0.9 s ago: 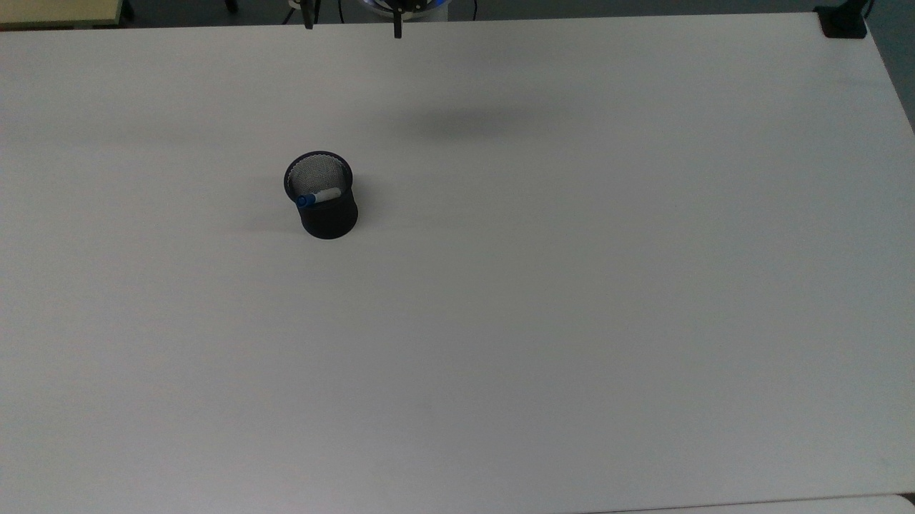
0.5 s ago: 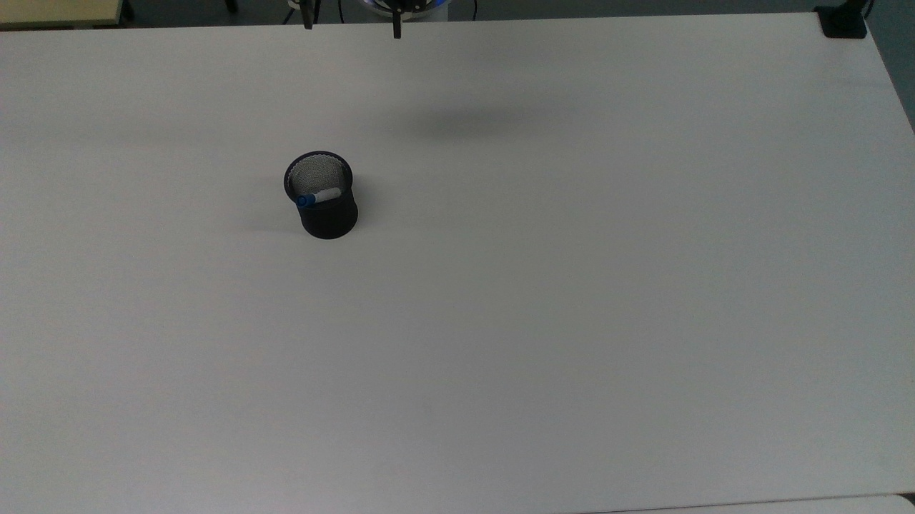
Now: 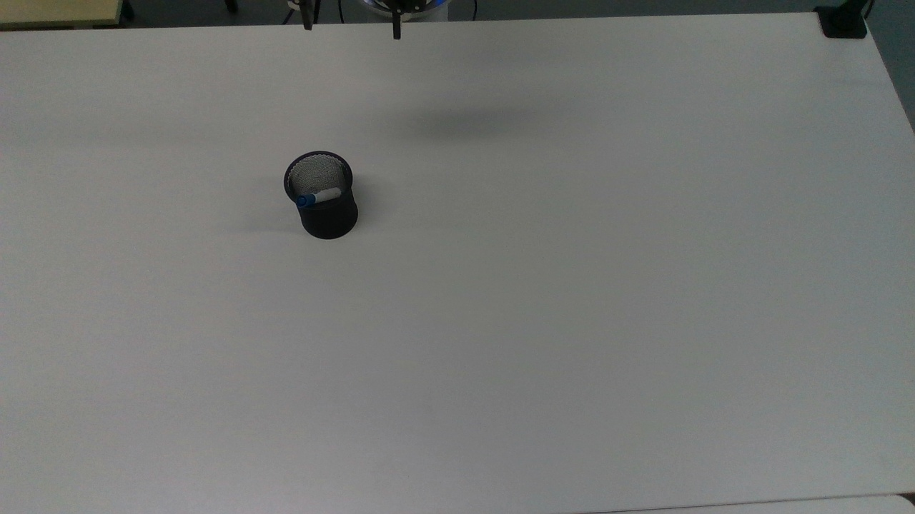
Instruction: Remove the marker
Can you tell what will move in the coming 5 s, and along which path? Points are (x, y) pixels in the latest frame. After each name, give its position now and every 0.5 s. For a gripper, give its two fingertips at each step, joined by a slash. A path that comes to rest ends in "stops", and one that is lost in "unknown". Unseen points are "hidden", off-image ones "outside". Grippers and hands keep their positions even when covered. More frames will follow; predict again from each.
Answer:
blue-capped white marker: (320, 197) (320, 197) (320, 197) (320, 197) (320, 197) (320, 197) hidden (307, 172) (333, 138) (423, 145) (458, 159)
robot gripper: (307, 29)/(396, 39) (273, 61)/(360, 71) (245, 131)/(326, 141) (251, 173)/(318, 183) (263, 199)/(317, 207) (283, 207)/(312, 212) (290, 207)/(308, 212) (279, 182)/(297, 185) (317, 149)/(337, 151) (412, 165)/(431, 166) (455, 180)/(473, 181)

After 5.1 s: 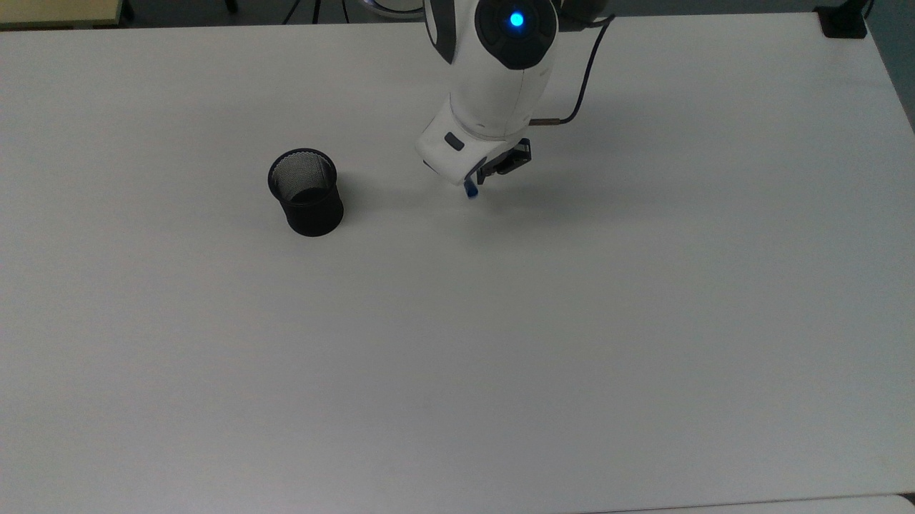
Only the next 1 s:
blue-capped white marker: (463, 161) (478, 187) (479, 186)
robot gripper: (462, 183)/(480, 184) (431, 184)/(502, 187) (371, 97)/(455, 109)

